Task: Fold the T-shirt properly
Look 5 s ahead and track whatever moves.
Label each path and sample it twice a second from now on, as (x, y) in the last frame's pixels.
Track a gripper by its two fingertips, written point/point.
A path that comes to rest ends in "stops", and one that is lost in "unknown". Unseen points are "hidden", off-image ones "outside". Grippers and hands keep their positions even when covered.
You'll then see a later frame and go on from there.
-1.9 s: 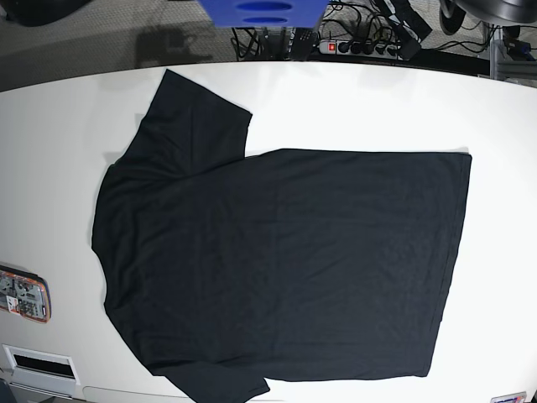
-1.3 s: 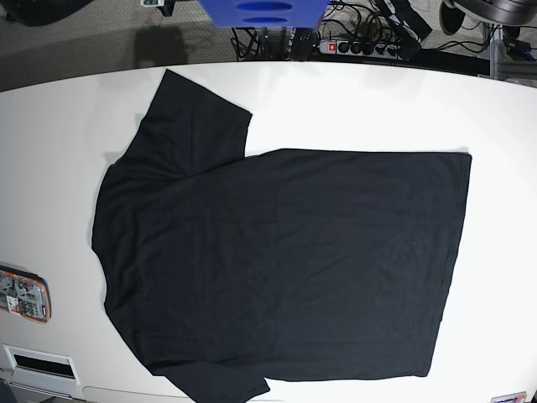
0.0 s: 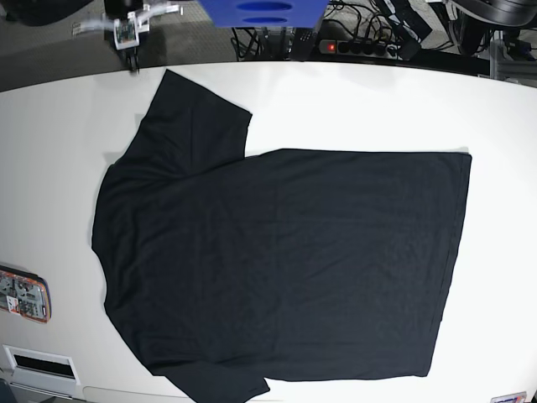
robot's left gripper: (455, 44)/(455, 44) (447, 62)/(446, 62) (476, 130)/(456, 121) (480, 152)/(462, 143) (473, 154)/(455, 145) (465, 154)/(446, 144) (463, 151)/(444, 142) (463, 152)/(444, 143) (463, 151)/(444, 142) (486, 148)/(468, 140) (473, 151)/(457, 137)
robot's right gripper: (124, 72)/(123, 72) (117, 83)/(101, 90) (155, 74)/(142, 82) (208, 88)/(197, 97) (209, 88)/(198, 97) (213, 76)/(201, 84) (212, 91)/(199, 100) (203, 107)/(191, 116) (199, 121)/(198, 122) (189, 120)/(188, 121) (189, 120)/(188, 121)

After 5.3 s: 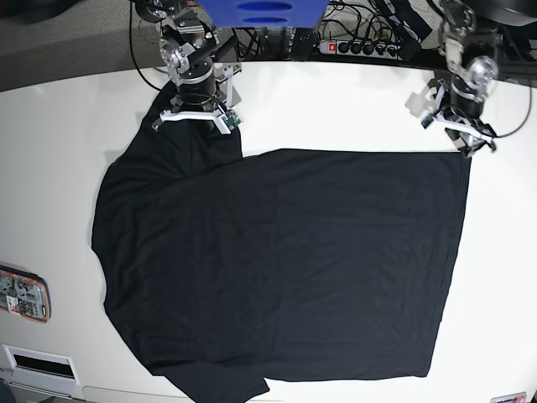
black T-shirt: (270, 254) (270, 254) (270, 254) (270, 254) (269, 254) (268, 263) (266, 272) (263, 289) (262, 291) (261, 294) (260, 296)
robot's left gripper: (459, 159)/(448, 142) (457, 164)/(450, 146) (444, 182)/(438, 164) (440, 170)/(439, 169) (444, 171)/(443, 169) (443, 188)/(442, 187) (443, 220)/(442, 219) (446, 243)/(445, 242) (449, 265)/(448, 264) (444, 272)/(443, 271) (436, 286)/(435, 285)
robot's right gripper: (189, 120)/(188, 121) (189, 120)/(188, 120) (189, 120)/(188, 120) (189, 120)/(188, 121) (179, 119)/(178, 119) (152, 137)/(151, 138) (147, 175)/(146, 176) (140, 231)/(139, 231) (136, 239)/(135, 240) (136, 233)/(135, 234) (128, 265)/(127, 266)

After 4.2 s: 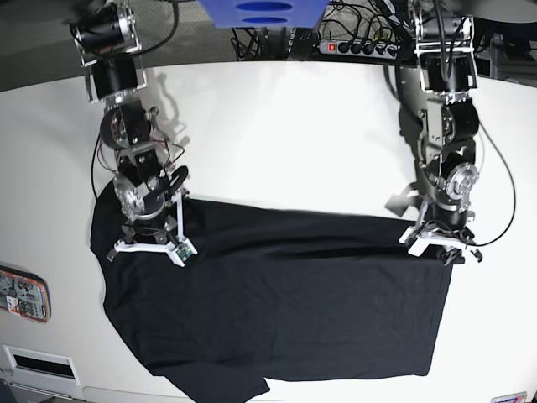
robot's left gripper: (444, 267)/(443, 266) (443, 271)/(442, 270) (437, 281)/(436, 280) (432, 289)/(431, 288) (429, 287)/(428, 286) (429, 287)/(428, 286) (430, 285)/(429, 284) (430, 285)/(429, 284) (437, 289)/(431, 274) (438, 313)/(432, 298) (434, 298)/(428, 283)
robot's right gripper: (136, 242)/(135, 243) (136, 225)/(135, 226) (131, 251)/(130, 252) (129, 270)/(129, 270) (141, 255)/(120, 271) (146, 251)/(113, 276) (169, 259)/(137, 283) (167, 270)/(134, 294) (170, 297)/(135, 321) stops

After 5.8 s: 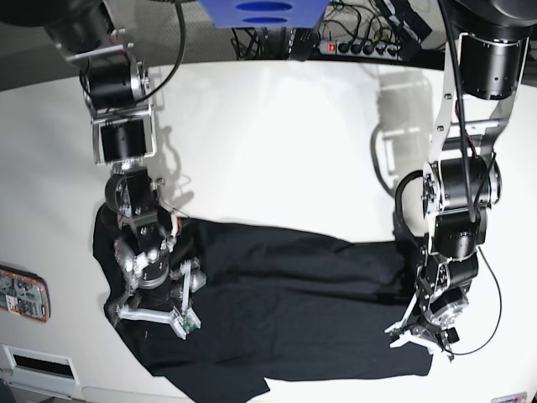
black T-shirt: (258, 301) (258, 301) (258, 301) (258, 301) (258, 301) (259, 300) (260, 299) (262, 297) (265, 293) (268, 287) (272, 269)
robot's left gripper: (429, 344)/(423, 328) (431, 318)/(414, 311) (430, 295)/(412, 293) (438, 273)/(420, 271) (440, 292)/(422, 291) (430, 295)/(413, 294) (436, 275)/(419, 274) (427, 268)/(426, 268) (431, 264)/(425, 263) (436, 253)/(429, 252) (441, 228)/(434, 227)
robot's right gripper: (164, 299)/(125, 320) (154, 285)/(110, 288) (159, 269)/(118, 266) (172, 237)/(134, 233) (169, 235)/(131, 231) (170, 235)/(132, 231) (172, 235)/(135, 230) (168, 226)/(130, 226) (166, 224)/(127, 225) (163, 210)/(123, 212) (162, 188)/(123, 190)

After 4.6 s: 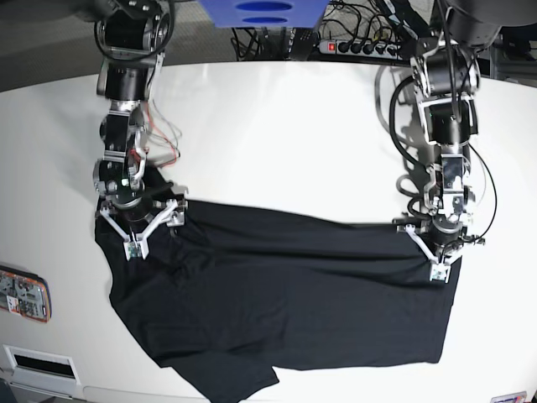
black T-shirt: (268, 286) (273, 264) (277, 242) (278, 221) (278, 198) (278, 180) (280, 177) (281, 178) (278, 174) (272, 167) (268, 163)
robot's left gripper: (437, 248)/(430, 247) (441, 223)/(434, 221) (441, 187)/(434, 186) (438, 163)/(431, 162) (436, 145)/(429, 143) (437, 121)/(429, 120) (436, 119)/(428, 118) (436, 109)/(428, 107) (434, 107)/(427, 106) (424, 104)/(416, 102) (430, 106)/(422, 104)
robot's right gripper: (164, 205)/(124, 207) (160, 185)/(120, 189) (165, 159)/(125, 161) (165, 127)/(124, 131) (166, 101)/(124, 106) (160, 77)/(118, 85) (158, 107)/(116, 115) (156, 106)/(114, 113) (149, 103)/(106, 112) (144, 102)/(100, 111) (144, 86)/(100, 96)

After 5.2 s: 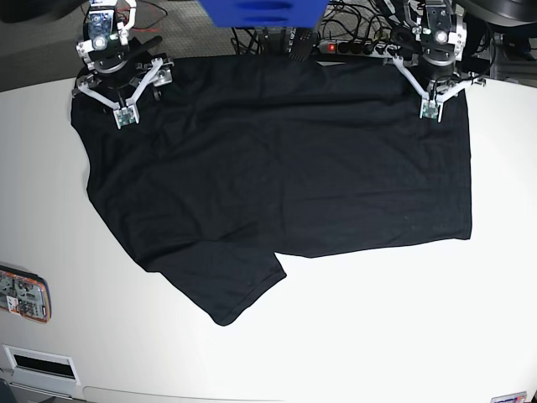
robot's left gripper: (434, 109)/(426, 107) (443, 121)/(435, 120) (452, 163)/(444, 162) (458, 173)/(449, 171) (450, 176)/(441, 174) (446, 174)/(438, 173) (448, 183)/(439, 182) (470, 240)/(461, 239) (494, 273)/(486, 273) (490, 234)/(478, 235) (470, 238)/(447, 235)
robot's right gripper: (144, 88)/(100, 98) (144, 90)/(100, 100) (143, 131)/(98, 140) (139, 112)/(94, 121) (129, 122)/(84, 129) (129, 128)/(84, 135) (135, 196)/(85, 201) (187, 248)/(135, 261) (210, 263)/(160, 279) (212, 263)/(161, 279) (212, 247)/(163, 262)

